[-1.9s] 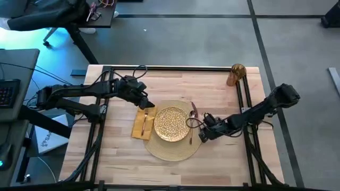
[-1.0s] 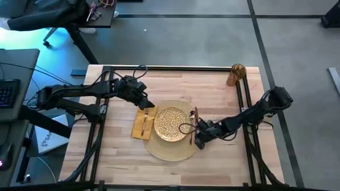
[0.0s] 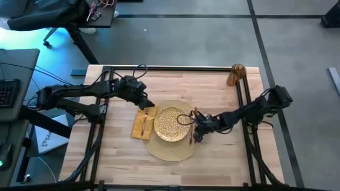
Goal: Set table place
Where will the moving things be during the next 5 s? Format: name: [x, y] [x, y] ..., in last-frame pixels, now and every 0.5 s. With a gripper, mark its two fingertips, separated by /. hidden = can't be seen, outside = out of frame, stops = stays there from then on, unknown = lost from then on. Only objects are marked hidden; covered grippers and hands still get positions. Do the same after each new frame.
amber drinking glass: [236, 75] [236, 75] [236, 75] [236, 75] [235, 75] [235, 75] [221, 81] [212, 88] [210, 91] [205, 91] [202, 91]
left gripper: [154, 107]/[155, 105] [150, 107]/[151, 105] [147, 108]/[148, 106] stops
right gripper: [194, 134]/[199, 133] [205, 114]/[211, 112] [216, 95]/[222, 92] [223, 81]/[231, 79] [225, 78]/[234, 78] [227, 75]/[237, 77] [215, 80]/[225, 84] [206, 87]/[215, 92] [203, 91]/[213, 95] [199, 90]/[209, 94] [195, 90]/[208, 92]

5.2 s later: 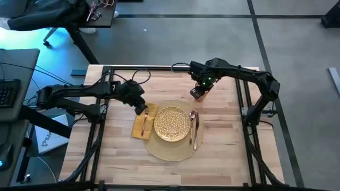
left gripper: [146, 109]/[148, 107] [150, 103]/[151, 101] [154, 98]/[155, 96] [156, 92]/[156, 90] [155, 88]/[156, 86] [155, 87]/[156, 86] [156, 86]/[157, 85] [158, 86]/[159, 84] [160, 85]/[160, 84] [148, 92]/[148, 88] [137, 98]/[137, 93]
right gripper: [194, 90]/[209, 92] [208, 92]/[217, 92] [222, 95]/[225, 92] [231, 97]/[231, 94] [224, 95]/[224, 93] [216, 100]/[216, 98] [215, 107]/[215, 104] [215, 113]/[215, 110] [216, 117]/[215, 115] stops

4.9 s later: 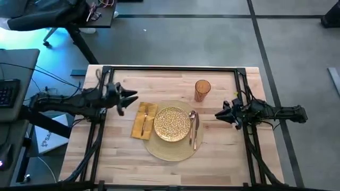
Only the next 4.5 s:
left gripper: [138, 98]/[138, 92] [135, 102]/[135, 96] [134, 105]/[134, 99] stops

